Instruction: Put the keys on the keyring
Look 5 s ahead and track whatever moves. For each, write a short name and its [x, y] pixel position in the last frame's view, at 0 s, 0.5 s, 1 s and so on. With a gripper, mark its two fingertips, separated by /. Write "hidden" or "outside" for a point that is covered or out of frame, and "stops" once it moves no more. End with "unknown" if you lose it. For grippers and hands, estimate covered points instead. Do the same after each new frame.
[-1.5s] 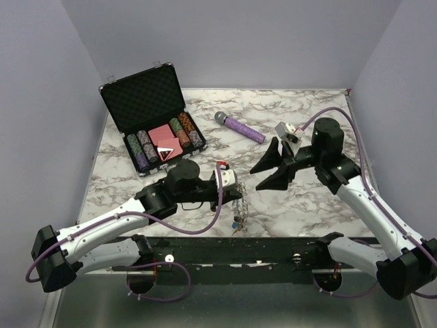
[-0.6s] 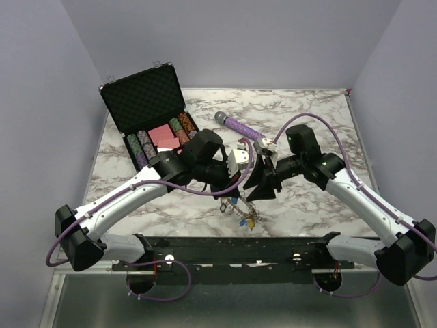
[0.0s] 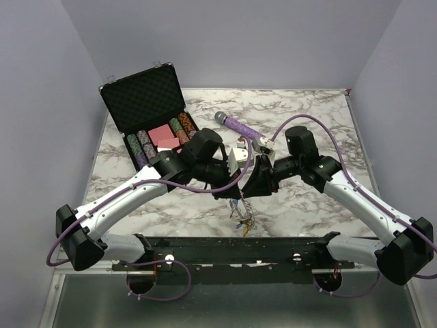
robot's left gripper: [241, 197]/[241, 197] [242, 196]/[242, 196] [226, 187]/[228, 201] [231, 188]/[233, 197] [234, 192]/[235, 200] [239, 197]/[241, 205] [238, 194]/[240, 200] [238, 195]/[240, 200] [235, 193]/[237, 200] [238, 195]/[239, 199] [240, 197]/[240, 197]

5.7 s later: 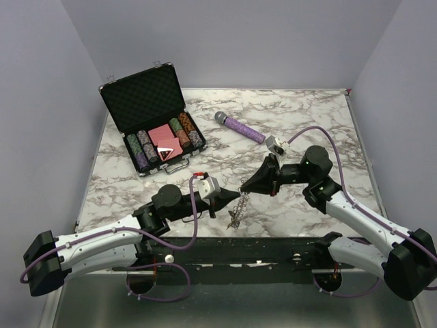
large metal keyring with tagged keys: [239, 206] [238, 205] [241, 201] [242, 200] [271, 171] [299, 143] [306, 126] [309, 151] [313, 161] stops
robot's left gripper: [240, 195]/[240, 195] [239, 193]/[239, 193] [237, 191]/[237, 191] [228, 175]/[240, 194] [201, 148]/[219, 167] [186, 172]/[203, 188] [185, 180]/[201, 194] [189, 179]/[206, 193] [168, 153]/[189, 160] [146, 150]/[168, 154] [145, 155]/[168, 159]
robot's right gripper: [241, 186]/[241, 186] [240, 182]/[240, 182] [240, 183]/[240, 183] [239, 179]/[239, 179] [270, 127]/[270, 127] [312, 117]/[312, 117] [317, 119]/[317, 119] [327, 169]/[332, 167] [322, 154]/[336, 147] [332, 128]/[349, 128] [336, 123]/[354, 124]

